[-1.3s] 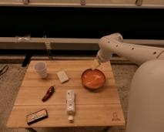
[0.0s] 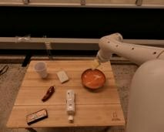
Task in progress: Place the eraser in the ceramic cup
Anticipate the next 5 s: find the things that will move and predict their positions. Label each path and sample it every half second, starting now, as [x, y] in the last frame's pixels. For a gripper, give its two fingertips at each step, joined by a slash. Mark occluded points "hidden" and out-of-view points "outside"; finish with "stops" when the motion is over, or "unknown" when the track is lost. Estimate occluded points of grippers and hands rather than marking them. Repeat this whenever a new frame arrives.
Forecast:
robot's right gripper: [92, 69]/[105, 61] [92, 69]/[105, 61] [92, 69]/[104, 61] [84, 76]/[94, 63] [69, 89]/[74, 71] [57, 99]/[53, 80] [53, 110]/[48, 91] [50, 117]/[44, 99] [47, 122]/[39, 104] [47, 122]/[39, 104] [44, 122]/[36, 104]

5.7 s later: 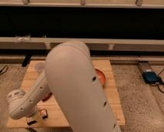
black eraser with orange label: [37, 117] [37, 117] [36, 117] [36, 115] [36, 105] [39, 89] [36, 80] [30, 75] [31, 75] [35, 72] [37, 65]
robot's right gripper: [40, 122]/[30, 106] [38, 122]/[31, 109] [36, 119]/[34, 115] [35, 116]/[35, 115] [36, 106]/[36, 105] [40, 90]/[39, 89] [37, 80]/[36, 79] [32, 75]/[31, 74] [32, 76]/[31, 75] [36, 73]/[36, 72] [37, 66]/[36, 65]

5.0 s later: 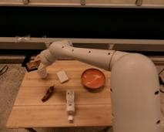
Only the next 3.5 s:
black eraser with orange label: [37, 65] [33, 64] [36, 65] [36, 64] [37, 64] [37, 64] [37, 66] [41, 69]
robot's right gripper: [37, 66]/[36, 65] [33, 65]/[32, 64] [35, 66]/[35, 65] [36, 64]/[35, 63] [37, 66]/[35, 62] [37, 71]/[34, 58] [37, 73]/[33, 57] [38, 74]/[35, 58]

